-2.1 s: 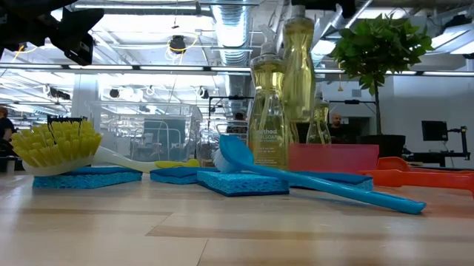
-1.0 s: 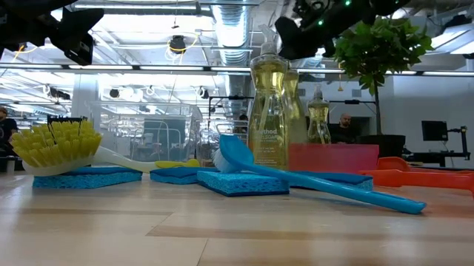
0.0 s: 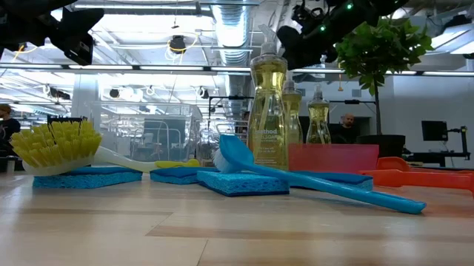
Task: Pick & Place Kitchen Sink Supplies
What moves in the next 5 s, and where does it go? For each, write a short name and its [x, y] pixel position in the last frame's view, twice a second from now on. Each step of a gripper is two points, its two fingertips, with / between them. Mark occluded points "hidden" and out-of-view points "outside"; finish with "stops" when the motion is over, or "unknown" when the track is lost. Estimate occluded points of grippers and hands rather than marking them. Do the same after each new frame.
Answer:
right gripper: [284, 67]/[298, 66] [286, 43]/[295, 48] [299, 19]/[304, 29] [312, 19]/[315, 32] [313, 21]/[314, 34] [309, 22]/[310, 36] [306, 22]/[307, 37] [303, 23]/[304, 39] [302, 25]/[304, 40] [298, 28]/[300, 42] [290, 32]/[293, 47]

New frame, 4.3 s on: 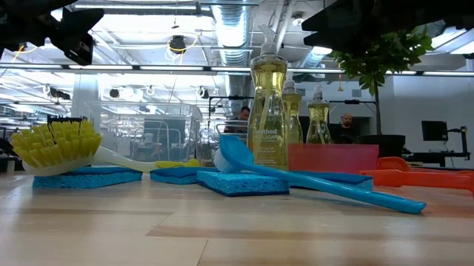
yellow soap pump bottle: [268, 112] [268, 112] [268, 112] [268, 112] [268, 112] [267, 112] [267, 112] [276, 107] [298, 90] [316, 77] [325, 85]
right gripper: [301, 26]/[304, 41] [293, 31]/[296, 45] [285, 35]/[288, 49] [277, 40]/[280, 53] [259, 43]/[265, 52] [248, 45]/[255, 50] [248, 47]/[253, 52] [256, 44]/[261, 51] [279, 29]/[284, 36] [302, 21]/[307, 27] [313, 36]/[322, 40]

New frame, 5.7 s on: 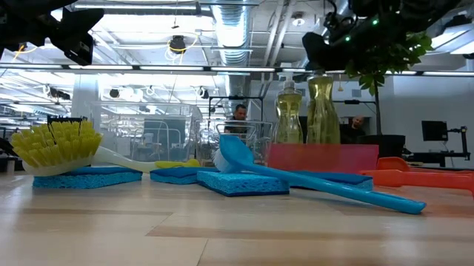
yellow soap pump bottle: [323, 113] [317, 124] stops
left gripper: [104, 11]/[78, 0] [104, 11]/[78, 0] [104, 11]/[78, 0] [104, 11]/[78, 0] [104, 11]/[78, 0] [104, 11]/[78, 0] [104, 11]/[78, 0] [104, 11]/[78, 0] [104, 11]/[78, 0] [104, 1]/[78, 0] [108, 9]/[86, 1]
right gripper: [306, 68]/[318, 69] [290, 79]/[314, 76] [290, 79]/[318, 80] [300, 77]/[318, 76] [324, 75]/[335, 78] [339, 68]/[347, 73] [356, 61]/[362, 67] [367, 78]/[370, 83] [371, 80]/[374, 83] [373, 84]/[376, 87] [372, 83]/[375, 87]

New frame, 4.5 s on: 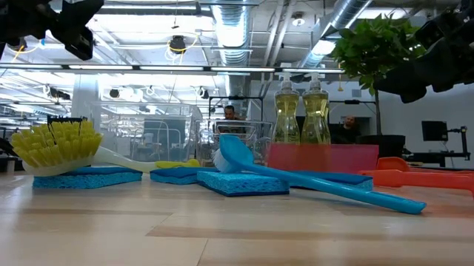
left gripper: [104, 1]/[78, 0] [108, 9]/[86, 1] [112, 16]/[94, 2] [119, 28]/[106, 10] [139, 59]/[132, 47] [156, 90]/[155, 83] [161, 122]/[165, 116] [164, 131]/[172, 125] [160, 141]/[169, 136] [158, 145]/[166, 140] [153, 163]/[161, 161]

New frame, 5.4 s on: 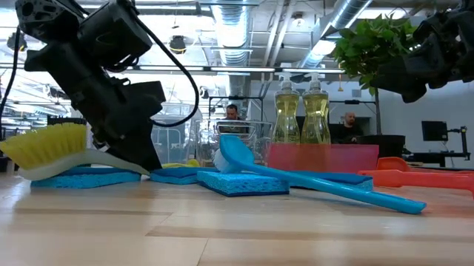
yellow and white dish brush: [91, 154] [93, 154] [99, 151] [110, 137] [125, 109] [136, 78] [136, 62] [133, 54] [132, 52] [140, 73] [148, 93]
blue sponge: [86, 177] [88, 175] [91, 175] [96, 175] stops
left gripper: [154, 172]/[161, 174] [159, 171]/[163, 172] [164, 163]/[167, 164] [170, 133]/[173, 132] [173, 92]/[177, 90] [171, 56]/[175, 53] [163, 41]/[168, 37] [153, 35]/[158, 29] [146, 36]/[153, 27] [156, 62]/[165, 50] [166, 87]/[176, 72]

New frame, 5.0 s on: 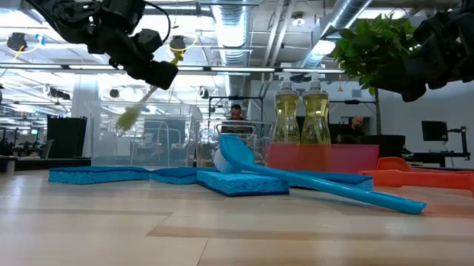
yellow and white dish brush: [148, 93] [150, 119] [152, 146] stops
blue dish brush: [307, 180] [307, 180] [307, 180] [307, 180] [307, 180] [307, 180] [307, 180] [307, 180] [307, 180] [302, 178] [291, 177]
blue sponge: [243, 183] [243, 183] [243, 183] [243, 183] [243, 183] [243, 183] [243, 183] [243, 183] [243, 183] [239, 183] [232, 182]
left gripper: [166, 87]/[176, 72] [167, 86]/[177, 70] [167, 86]/[179, 68] [179, 64]/[190, 56] [194, 69]/[205, 65] [210, 92]/[222, 87] [220, 84]/[236, 79] [251, 91]/[269, 86] [265, 127]/[257, 128] [260, 151]/[242, 157] [248, 160]/[234, 171]

